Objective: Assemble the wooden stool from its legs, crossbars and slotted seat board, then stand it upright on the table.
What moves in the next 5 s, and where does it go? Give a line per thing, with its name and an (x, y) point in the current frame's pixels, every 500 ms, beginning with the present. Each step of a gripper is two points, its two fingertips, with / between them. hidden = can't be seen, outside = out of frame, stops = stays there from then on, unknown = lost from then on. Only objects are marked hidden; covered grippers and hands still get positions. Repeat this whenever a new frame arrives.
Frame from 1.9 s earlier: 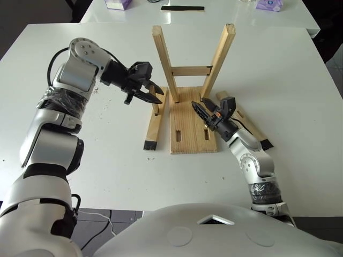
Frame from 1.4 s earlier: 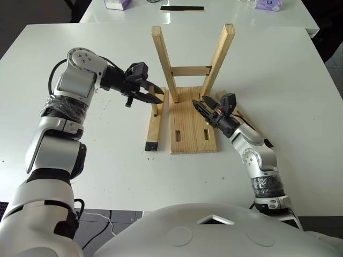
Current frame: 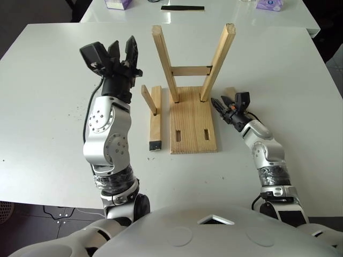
wooden leg with attached crossbar: (153, 114) (157, 114) (155, 114) (155, 114) (155, 114) (155, 114) (154, 113) (153, 112) (142, 95) (106, 22) (161, 16)
left gripper: (117, 40)/(132, 35) (132, 60)/(145, 56) (127, 47)/(140, 41) (120, 107)/(132, 102) (148, 125)/(163, 122) (150, 128)/(163, 127) (149, 125)/(160, 126) (148, 123)/(159, 125) (139, 111)/(151, 111) (85, 22)/(104, 22) (143, 27)/(162, 41)
right gripper: (211, 97)/(221, 96) (210, 98)/(220, 97) (210, 98)/(220, 96) (214, 101)/(224, 99) (218, 100)/(229, 99) (219, 99)/(229, 97) (216, 95)/(227, 94) (218, 95)/(229, 94) (222, 90)/(232, 90) (225, 18)/(242, 18) (221, 0)/(231, 0)

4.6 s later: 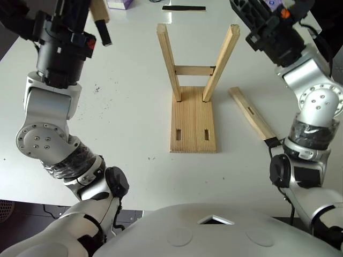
wooden seat board with two legs and crossbar: (195, 97) (195, 97) (195, 97) (195, 97) (195, 97) (195, 97) (195, 97) (195, 97) (194, 95) (192, 92) (187, 91)
wooden leg with attached crossbar: (98, 5) (177, 19) (188, 33) (192, 40) (195, 39) (235, 28) (237, 63) (230, 102) (224, 104) (218, 103) (211, 105)
left gripper: (72, 0)/(92, 0) (161, 34)/(180, 51) (172, 52)/(187, 73) (176, 60)/(190, 82) (177, 60)/(190, 83) (144, 78)/(155, 89) (112, 71)/(120, 77) (91, 59)/(94, 64) (99, 61)/(102, 63) (108, 66)/(112, 65) (114, 74)/(123, 70)
right gripper: (225, 0)/(244, 0) (220, 0)/(228, 0) (207, 15)/(202, 3) (200, 21)/(191, 5) (200, 19)/(193, 4) (236, 17)/(232, 1) (231, 64)/(229, 47) (219, 112)/(217, 96) (216, 113)/(214, 98) (211, 112)/(209, 98) (205, 115)/(203, 101)

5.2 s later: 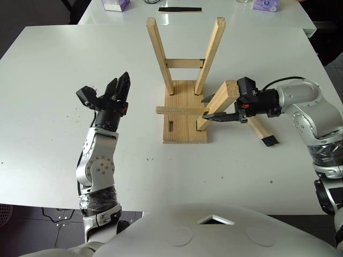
slotted wooden leg with black tip: (252, 115) (251, 115) (252, 116) (252, 116) (252, 116) (256, 102) (265, 68) (273, 33) (257, 17) (227, 22) (194, 44)
left gripper: (116, 78)/(127, 72) (121, 81)/(131, 75) (109, 83)/(120, 77) (112, 98)/(123, 91) (114, 112)/(125, 106) (109, 113)/(120, 106) (93, 93)/(104, 84) (77, 72)/(87, 63) (105, 27)/(122, 23) (143, 0)/(166, 1) (181, 0)/(200, 7)
right gripper: (202, 117)/(201, 102) (198, 117)/(198, 102) (203, 131)/(206, 116) (220, 129)/(228, 117) (237, 126)/(250, 117) (250, 112)/(265, 107) (255, 81)/(270, 80) (260, 50)/(275, 54) (242, 19)/(259, 20) (224, 35)/(237, 24) (212, 89)/(217, 62)

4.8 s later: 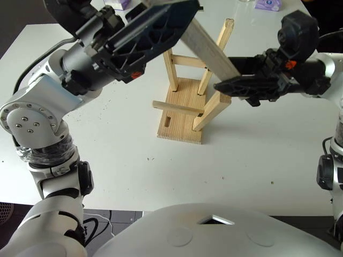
wooden seat board with two legs and crossbar: (186, 88) (186, 88) (186, 88) (186, 88) (186, 88) (186, 88) (193, 90) (195, 90) (195, 90) (194, 89) (192, 89)
wooden leg with attached crossbar: (202, 109) (202, 109) (202, 109) (202, 109) (202, 109) (202, 109) (230, 104) (237, 103) (237, 103) (234, 103) (230, 104)
slotted wooden leg with black tip: (197, 42) (190, 47) (183, 48) (158, 30) (142, 56) (131, 94) (147, 102) (152, 98) (162, 102) (163, 105) (161, 107)
left gripper: (174, 0)/(199, 3) (191, 1)/(202, 12) (193, 2)/(198, 15) (148, 1)/(156, 3) (138, 36)/(146, 42) (140, 82)/(146, 94) (160, 91)/(166, 106) (166, 85)/(172, 100) (174, 89)/(181, 103) (175, 93)/(181, 108) (174, 96)/(179, 112)
right gripper: (213, 87)/(219, 60) (209, 92)/(215, 65) (204, 94)/(210, 67) (213, 64)/(213, 36) (227, 34)/(232, 17) (241, 6)/(253, 3) (238, 0)/(251, 0) (235, 2)/(250, 0) (230, 5)/(245, 1) (234, 4)/(248, 1) (240, 2)/(253, 1)

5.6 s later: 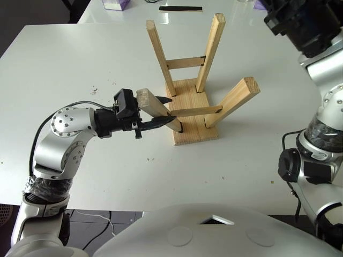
wooden seat board with two legs and crossbar: (189, 88) (186, 87) (182, 86) (179, 86) (178, 86) (176, 88) (172, 88) (168, 87) stops
wooden leg with attached crossbar: (225, 104) (223, 100) (221, 95) (220, 91) (218, 92) (216, 95) (211, 95) (205, 94) (205, 94) (204, 95) (201, 95)
slotted wooden leg with black tip: (159, 110) (161, 109) (164, 108) (166, 107) (165, 107) (162, 109) (156, 109) (150, 109) (150, 109) (149, 108) (144, 104)
left gripper: (173, 100)/(177, 117) (174, 99)/(179, 114) (175, 97)/(182, 112) (176, 96)/(184, 110) (175, 97)/(184, 110) (173, 99)/(180, 113) (167, 99)/(174, 114) (160, 99)/(167, 113) (160, 101)/(167, 116) (158, 105)/(165, 121) (152, 98)/(157, 118)
right gripper: (248, 0)/(260, 0) (227, 30)/(236, 29) (207, 61)/(213, 59) (187, 91)/(189, 88) (179, 99)/(181, 96) (178, 98)/(180, 96) (210, 80)/(212, 78) (244, 61)/(247, 58) (229, 71)/(232, 67) (228, 80)/(231, 75) (222, 87)/(226, 83)

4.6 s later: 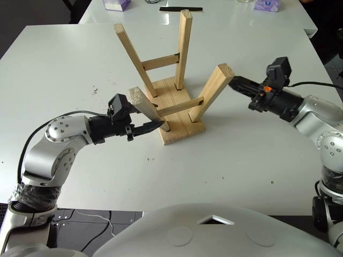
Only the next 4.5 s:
wooden seat board with two legs and crossbar: (168, 87) (169, 85) (167, 83) (167, 82) (169, 82) (170, 82) stops
wooden leg with attached crossbar: (204, 95) (200, 95) (192, 96) (191, 96) (193, 96) (195, 95) stops
slotted wooden leg with black tip: (148, 108) (142, 102) (134, 97) (133, 96) (135, 96) (137, 96) (140, 94) stops
left gripper: (158, 105)/(165, 122) (151, 96)/(154, 116) (124, 95)/(136, 112) (110, 96)/(122, 98) (80, 91)/(85, 89) (73, 69)/(77, 65) (71, 42)/(77, 38) (111, 7)/(121, 7) (128, 0)/(139, 0) (124, 12)/(132, 10)
right gripper: (227, 82)/(231, 76) (219, 90)/(222, 86) (226, 84)/(229, 82) (224, 79)/(227, 77) (254, 74)/(258, 73) (256, 47)/(260, 45) (248, 13)/(252, 11) (221, 1)/(228, 1) (204, 0)/(212, 0) (201, 6)/(206, 5)

